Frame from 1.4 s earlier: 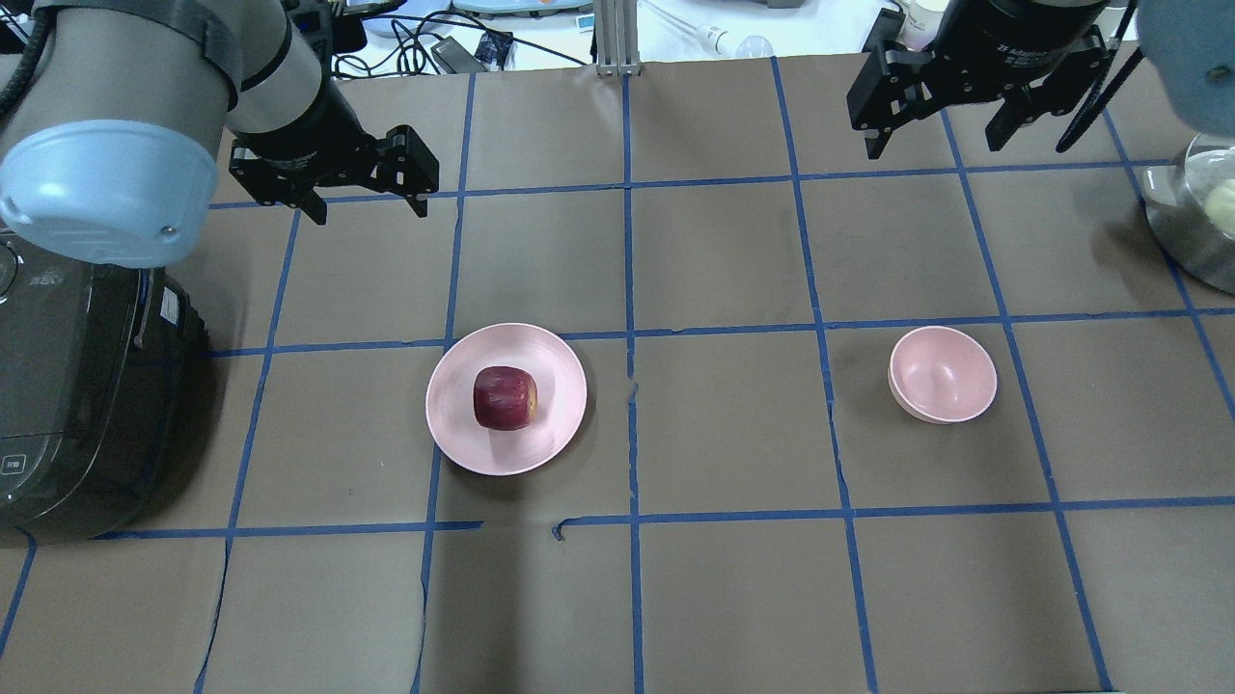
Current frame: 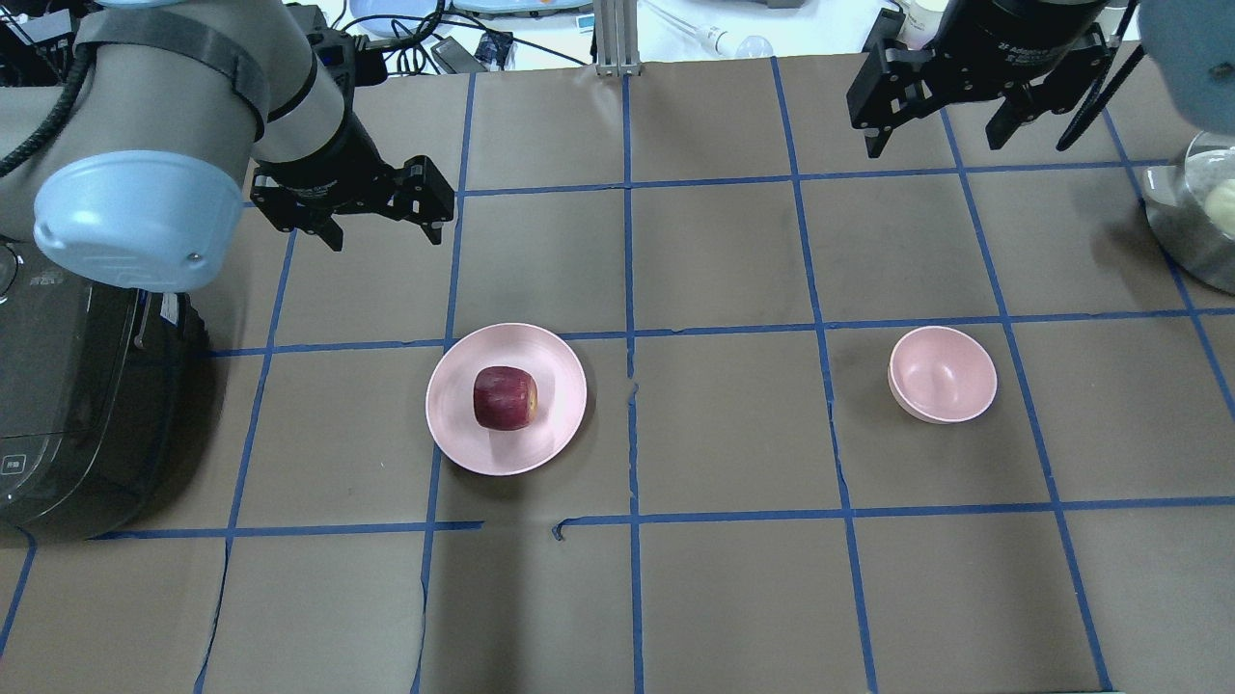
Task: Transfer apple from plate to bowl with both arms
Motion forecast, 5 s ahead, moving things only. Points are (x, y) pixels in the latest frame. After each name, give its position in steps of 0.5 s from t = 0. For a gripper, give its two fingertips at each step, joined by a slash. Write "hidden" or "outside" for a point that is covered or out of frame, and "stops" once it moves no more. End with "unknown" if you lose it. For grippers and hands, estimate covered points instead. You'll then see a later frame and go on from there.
red apple: (506, 397) (506, 397) (506, 397) (506, 397) (506, 397) (506, 397) (506, 397) (506, 397) (506, 397) (507, 368) (551, 349)
small pink bowl: (942, 374) (942, 374) (942, 374) (942, 374) (942, 374) (944, 376) (947, 378) (949, 380) (913, 347) (800, 370) (747, 387)
robot's left gripper: (343, 241)/(433, 235) (374, 254)/(462, 251) (376, 245)/(465, 244) (349, 246)/(441, 243) (336, 251)/(432, 247) (402, 319)/(486, 316) (446, 371)/(519, 370) (462, 389)/(532, 388) (479, 402)/(537, 403) (480, 383)/(532, 385) (511, 330)/(566, 329)
robot's right gripper: (878, 144)/(989, 139) (879, 146)/(989, 141) (887, 152)/(997, 146) (953, 192)/(1057, 192) (994, 270)/(1084, 272) (977, 335)/(1056, 337) (973, 376)/(1021, 379) (991, 381)/(997, 381) (952, 336)/(957, 336) (825, 358)/(829, 358) (786, 376)/(802, 376)

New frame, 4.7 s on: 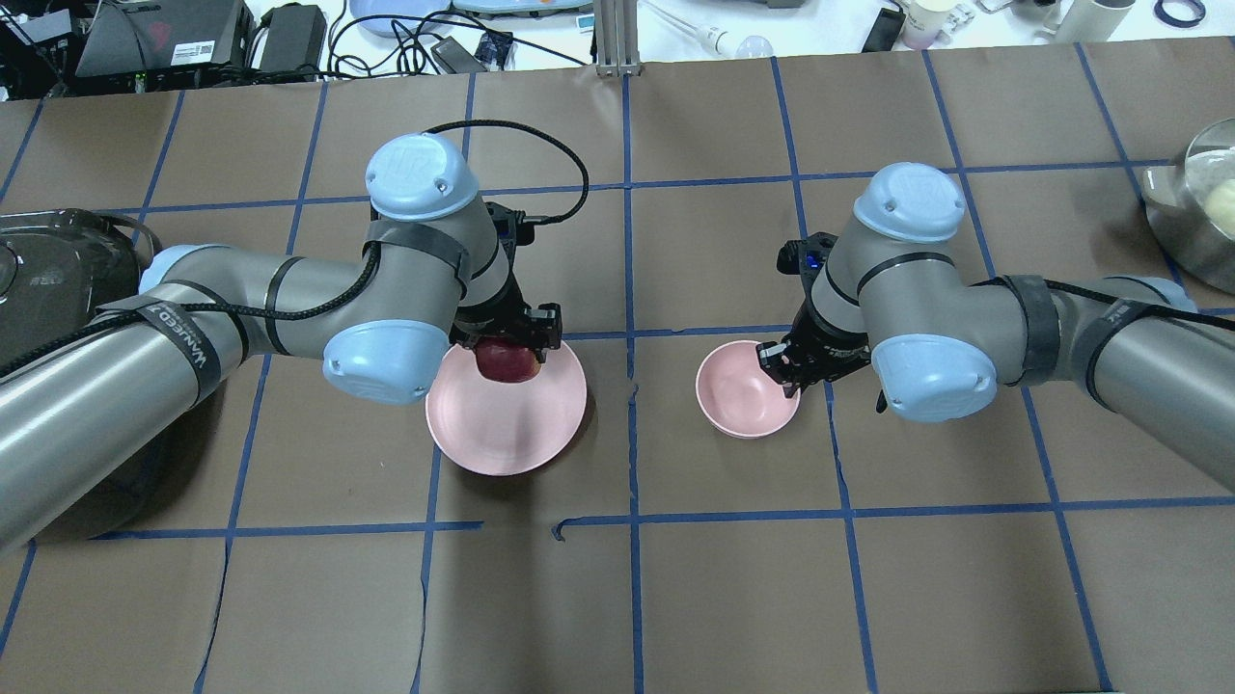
red apple: (507, 353) (578, 347) (649, 340) (701, 348) (736, 369) (747, 378) stops
robot's left gripper: (483, 361)/(536, 362) (542, 324)/(597, 321) (613, 338)/(668, 326) (690, 359)/(743, 337) (723, 388)/(774, 365) (710, 388)/(769, 363) (680, 344)/(752, 320) (571, 304)/(652, 289) (380, 234)/(470, 226) (302, 215)/(400, 208) (287, 208)/(387, 202)
robot's right gripper: (801, 376)/(804, 376) (785, 354)/(820, 354) (839, 283)/(920, 286) (900, 223)/(1005, 225) (886, 176)/(993, 186) (883, 163)/(990, 174) stops

